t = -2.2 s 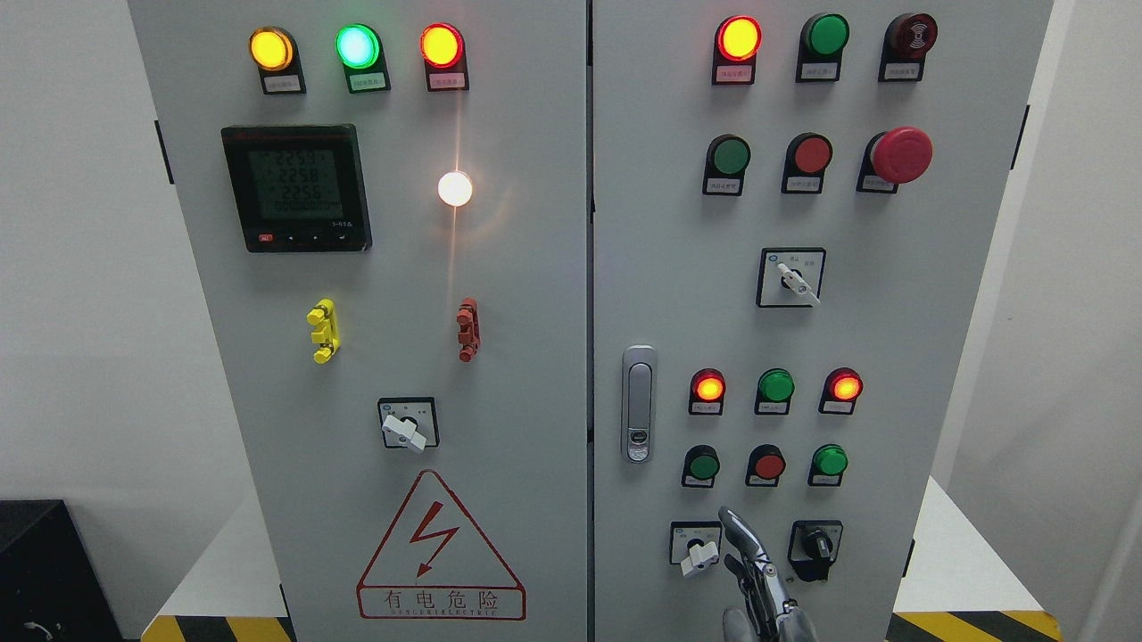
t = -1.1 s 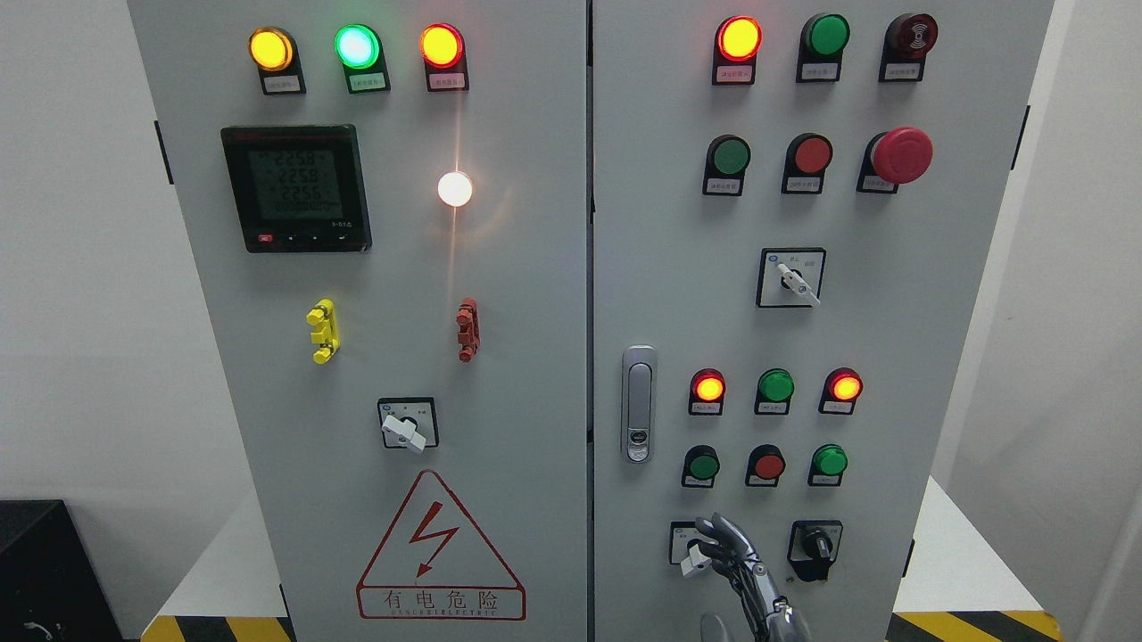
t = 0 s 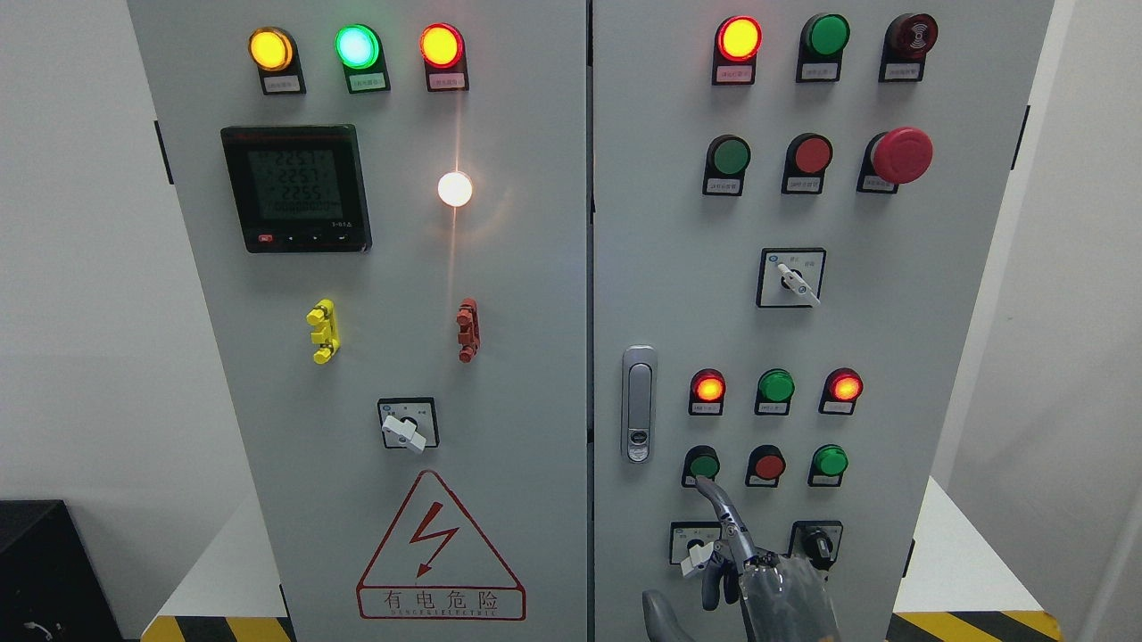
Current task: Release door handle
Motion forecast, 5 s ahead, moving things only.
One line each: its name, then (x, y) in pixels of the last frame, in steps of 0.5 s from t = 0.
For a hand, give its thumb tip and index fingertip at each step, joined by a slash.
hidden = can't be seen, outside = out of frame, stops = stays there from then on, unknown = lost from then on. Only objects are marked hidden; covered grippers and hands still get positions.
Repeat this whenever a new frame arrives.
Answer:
right robot hand: (649, 596)/(699, 478) (637, 585)/(680, 469) (627, 571)/(667, 457) (616, 556)/(653, 446) (593, 556)/(626, 448) (591, 548)/(628, 441) (593, 543)/(630, 437) (596, 541)/(633, 436) stops

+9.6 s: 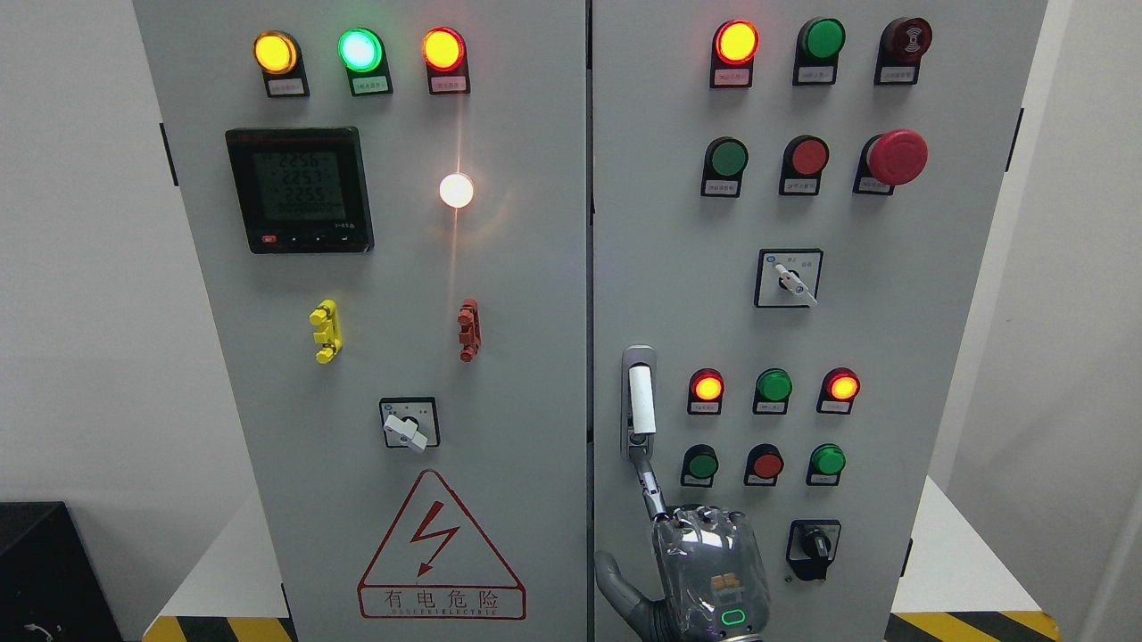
right robot hand: (601, 555)/(639, 451) (601, 555)/(639, 451) (603, 549)/(638, 454) (603, 541)/(639, 458) (610, 531)/(645, 477) (615, 519)/(652, 489) (616, 503)/(662, 493) (617, 469)/(676, 485) (615, 451)/(673, 468) (613, 441)/(673, 463) (616, 433)/(676, 458)

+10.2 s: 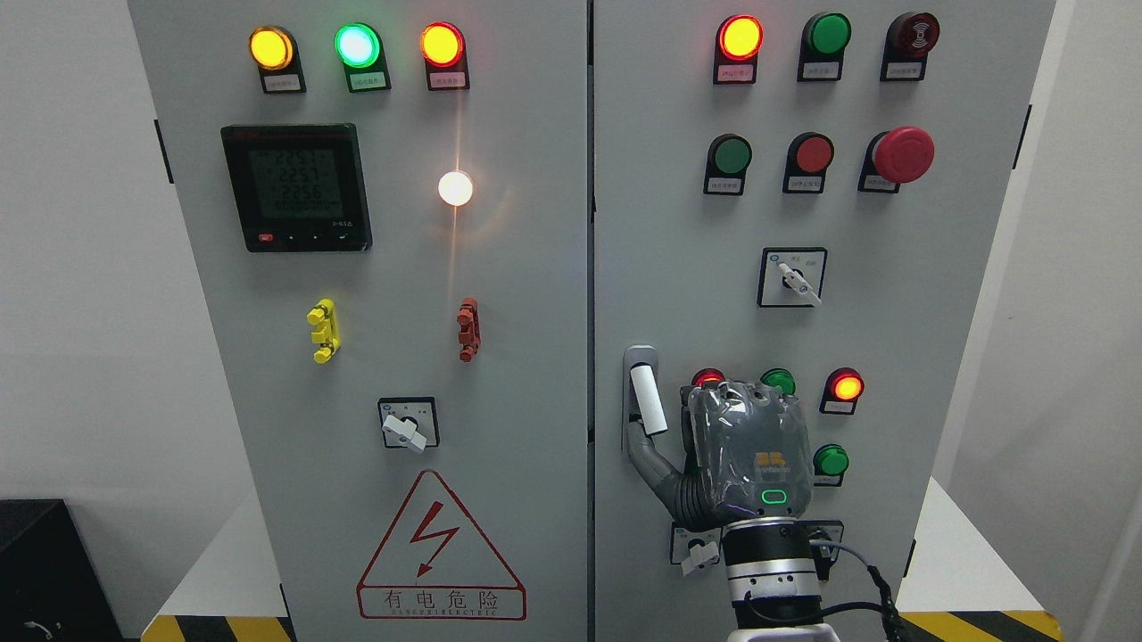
right robot hand: (635, 424)/(689, 449) (638, 423)/(691, 448) (641, 421)/(694, 448) (644, 421)/(696, 448) (646, 421)/(697, 446) (646, 421)/(698, 446) (646, 421)/(698, 446) (648, 419)/(699, 446) (653, 417)/(701, 444) stops

